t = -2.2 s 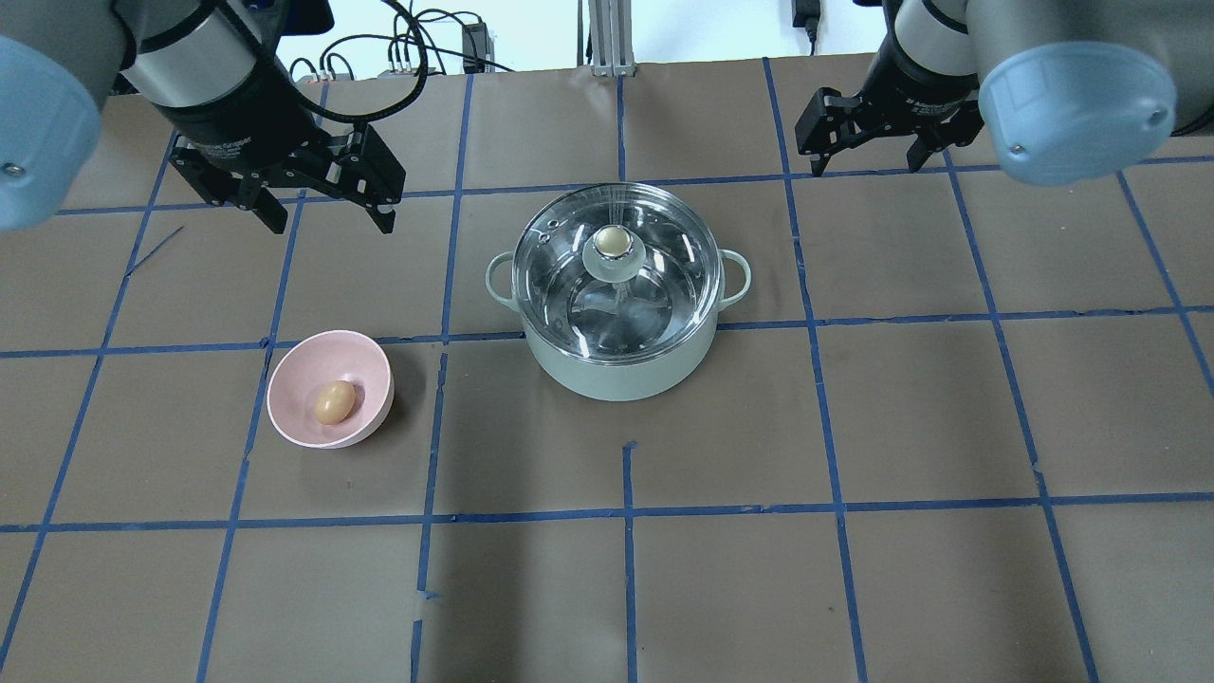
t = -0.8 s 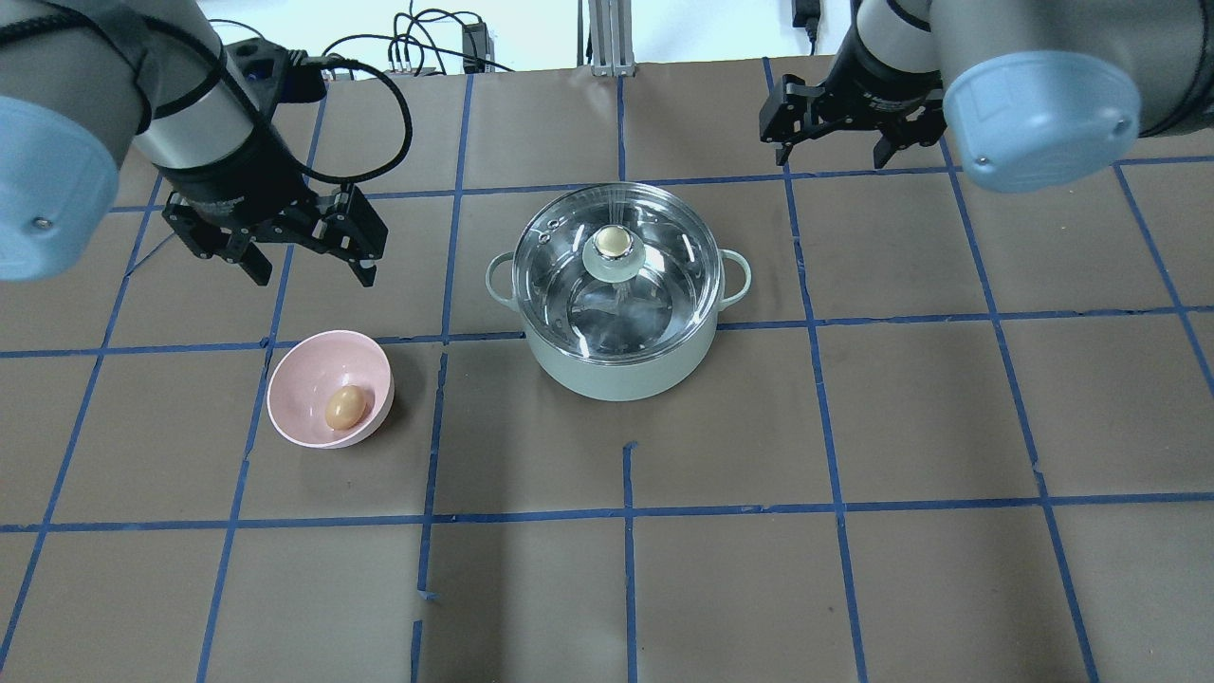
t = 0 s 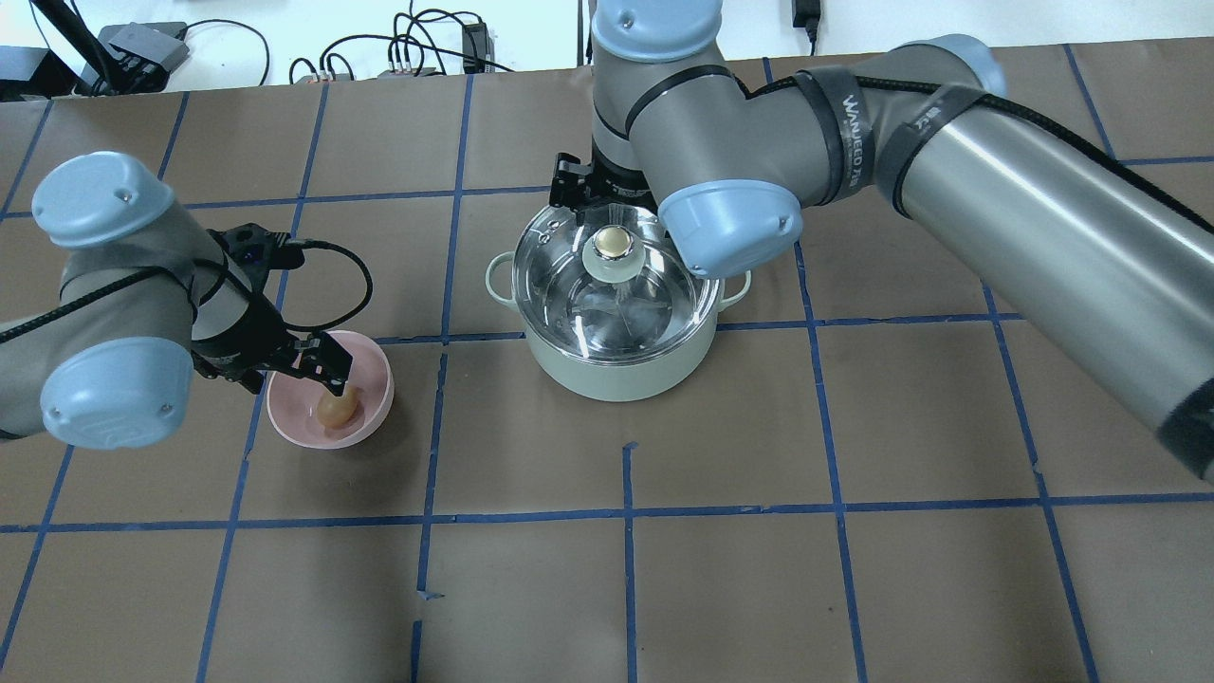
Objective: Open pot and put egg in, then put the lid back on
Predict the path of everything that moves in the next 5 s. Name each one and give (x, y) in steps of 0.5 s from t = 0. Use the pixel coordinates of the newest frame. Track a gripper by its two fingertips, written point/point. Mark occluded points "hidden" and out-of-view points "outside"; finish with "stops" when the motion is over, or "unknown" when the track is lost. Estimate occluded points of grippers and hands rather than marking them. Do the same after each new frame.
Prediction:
glass pot lid with knob: (616, 271) (616, 271) (616, 271) (623, 262) (641, 247) (764, 211) (873, 199) (876, 200) (873, 203) stops
brown egg: (338, 406) (343, 408) (342, 408) (341, 409) (340, 410) (341, 412) (339, 411) (338, 408) (333, 388) (336, 346) (427, 293)
robot's left gripper: (255, 392)/(332, 392) (276, 390)/(346, 392) (285, 396)/(353, 398) (291, 404)/(358, 406) (294, 408)/(361, 410) (301, 413)/(362, 414) (317, 416)/(351, 417) (318, 417)/(351, 417) (314, 398)/(349, 399) (303, 354)/(342, 354) (396, 292)/(437, 292)
robot's right gripper: (585, 220)/(665, 232) (573, 238)/(649, 248) (578, 246)/(641, 255) (592, 244)/(634, 249) (641, 207)/(685, 210) (780, 175)/(828, 177) (853, 171)/(902, 170) (859, 172)/(908, 171) (852, 173)/(901, 172) stops

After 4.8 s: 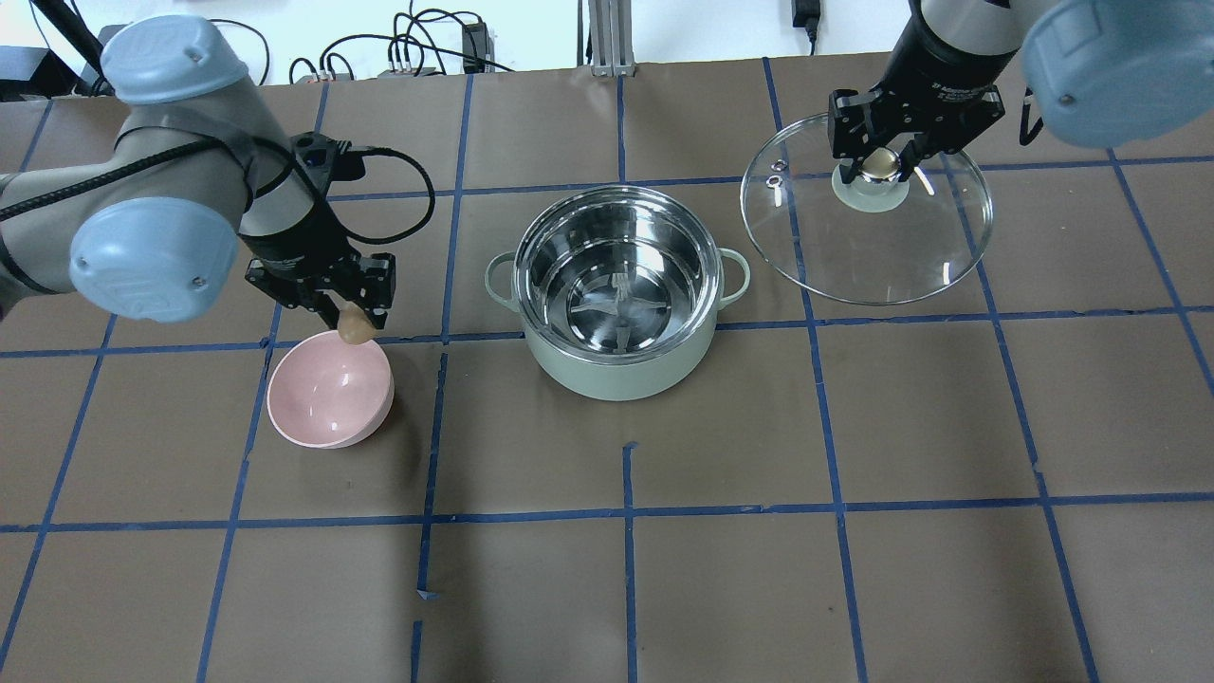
glass pot lid with knob: (867, 207) (865, 209) (865, 209) (863, 210) (862, 212) (850, 214) (785, 226) (695, 243) (617, 263) (608, 267) (609, 269)
brown egg: (355, 324) (510, 257) (597, 266) (616, 288) (613, 298) stops
robot's left gripper: (334, 328)/(374, 328) (485, 256)/(526, 257) (589, 265)/(626, 267) (595, 294)/(631, 295) (582, 287)/(643, 290) (543, 258)/(622, 258) (420, 240)/(515, 233) (296, 243)/(400, 240) (276, 245)/(381, 245) stops
robot's right gripper: (847, 180)/(895, 179) (846, 180)/(894, 180) (845, 181)/(893, 181) (844, 183)/(892, 183) (842, 185)/(890, 184) (834, 183)/(883, 184) (783, 196)/(831, 198) (662, 215)/(707, 219) (586, 237)/(628, 244) (570, 244)/(611, 251) (578, 245)/(620, 249)

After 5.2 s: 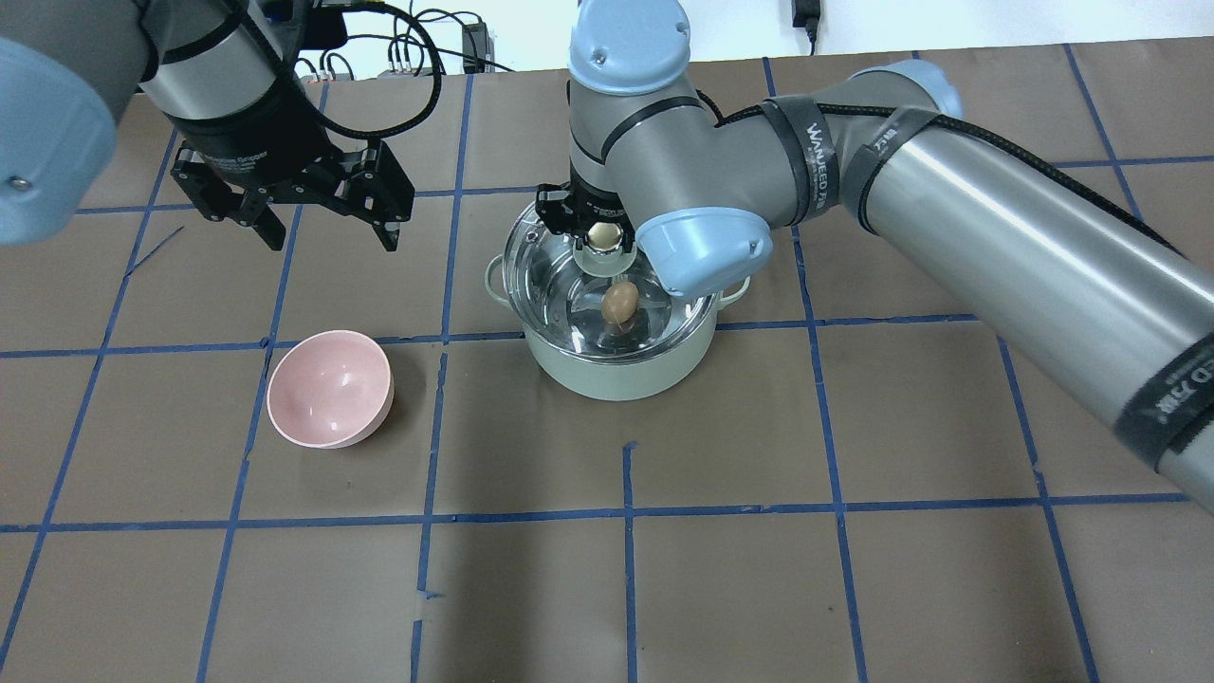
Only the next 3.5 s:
robot's right gripper: (581, 245)/(623, 248) (585, 244)/(626, 247) (587, 243)/(629, 245) (587, 243)/(629, 245) (589, 247)/(631, 250) (587, 249)/(631, 252) (586, 241)/(641, 245) (711, 172)/(788, 180)

